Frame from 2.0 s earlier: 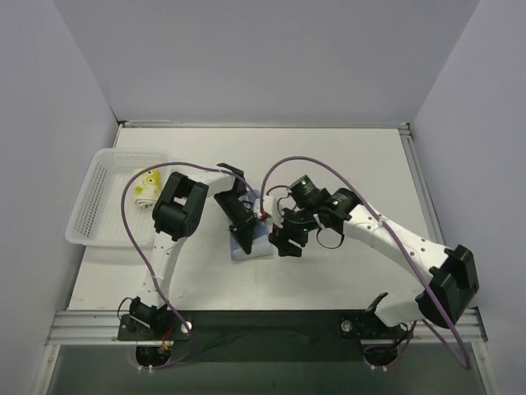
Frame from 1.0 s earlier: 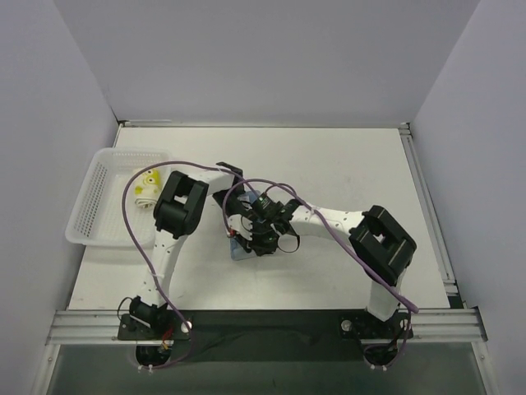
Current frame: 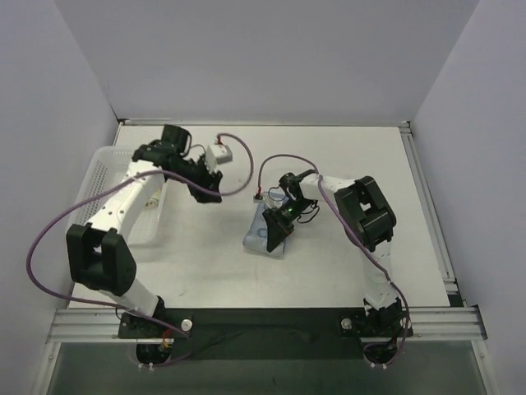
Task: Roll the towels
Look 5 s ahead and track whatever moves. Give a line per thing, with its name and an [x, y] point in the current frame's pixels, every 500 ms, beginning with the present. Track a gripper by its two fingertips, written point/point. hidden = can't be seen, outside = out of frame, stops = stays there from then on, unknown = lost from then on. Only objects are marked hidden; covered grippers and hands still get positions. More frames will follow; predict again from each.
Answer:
blue towel: [269, 224] [269, 224] [266, 224] [261, 236] [259, 239] [258, 239] [258, 239] [256, 237] [256, 243] [257, 239] [257, 239]
robot's left gripper: [218, 192]/[222, 202] [257, 234]/[255, 251] [256, 247]/[256, 250] [253, 264]/[253, 267] [253, 265]/[254, 266] [252, 262]/[253, 262] [252, 261]/[253, 261] [250, 259]/[252, 258] [221, 222]/[224, 222] [198, 191]/[207, 200] [243, 239]/[244, 259]
robot's right gripper: [268, 252]/[269, 251] [267, 249]/[268, 248] [266, 243]/[269, 243] [275, 216]/[280, 216] [294, 194]/[301, 193] [288, 227]/[292, 218] [263, 265]/[262, 248] [263, 261]/[263, 257] [263, 267]/[263, 263] [263, 260]/[264, 259] [263, 258]/[264, 258]

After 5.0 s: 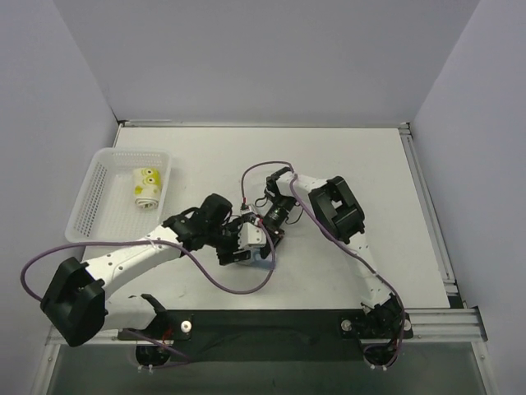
robot's left gripper: [243, 239]/[244, 259] [253, 251]/[252, 260] [250, 257]/[250, 262] [252, 252]/[252, 255] [252, 248]/[253, 248] [252, 248]/[253, 248] [248, 246]/[251, 245] [212, 193]/[218, 196] [229, 218]/[233, 234] [256, 237]/[254, 256] [253, 248]/[253, 252]
robot's right gripper: [263, 258]/[264, 258] [262, 257]/[265, 257] [261, 246]/[268, 248] [301, 202]/[308, 202] [286, 237]/[293, 222] [264, 254]/[264, 236] [264, 251]/[263, 248] [272, 256]/[273, 254] [268, 251]/[269, 251] [264, 249]/[265, 249] [263, 247]/[266, 247]

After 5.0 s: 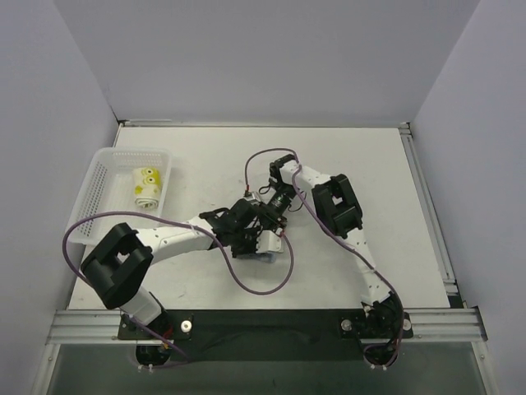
blue towel: [261, 244] [251, 246] [249, 239] [248, 238] [248, 237] [248, 237] [247, 236] [246, 234] [249, 237] [249, 236] [247, 226]
robot's left gripper: [252, 250]/[252, 255] [248, 249]/[248, 251] [247, 240]/[248, 239] [246, 238]/[248, 237] [246, 237]/[247, 237] [246, 237]/[247, 236] [245, 236]/[246, 234] [234, 229]/[238, 229] [222, 210]/[229, 227] [246, 230]/[246, 246] [246, 223]/[248, 231]
robot's right gripper: [265, 244]/[268, 244] [290, 209]/[295, 209] [270, 234]/[278, 227] [259, 240]/[265, 231] [277, 214]/[287, 209] [271, 227]/[282, 222] [258, 234]/[266, 230] [257, 229]/[258, 229] [262, 233]/[264, 234] [260, 230]/[261, 231] [259, 223]/[268, 228]

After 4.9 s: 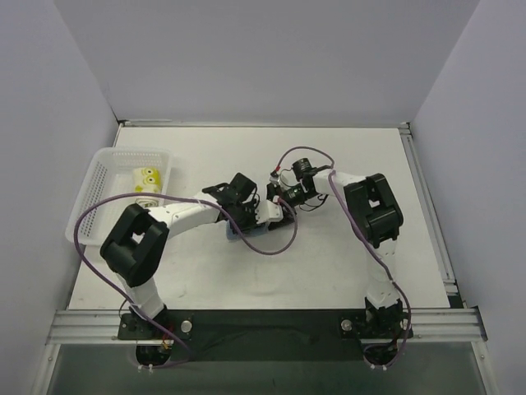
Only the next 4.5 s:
blue towel: [247, 227] [247, 221] [183, 193] [119, 166] [111, 177] [121, 184] stops
robot's left gripper: [247, 225]/[248, 232] [248, 220]/[250, 231] [227, 214]/[230, 219] [121, 166]/[128, 167] [113, 191]/[120, 190] [121, 190]/[128, 190] [122, 188]/[133, 188] [112, 181]/[135, 180] [104, 151]/[131, 154] [200, 183]/[219, 196]
robot's right gripper: [259, 223]/[268, 229] [260, 219]/[266, 223] [287, 196]/[298, 203] [291, 201]/[302, 207] [293, 200]/[304, 207] [296, 199]/[307, 206] [297, 198]/[308, 205] [297, 198]/[308, 206] [299, 200]/[313, 207] [313, 200]/[334, 198]

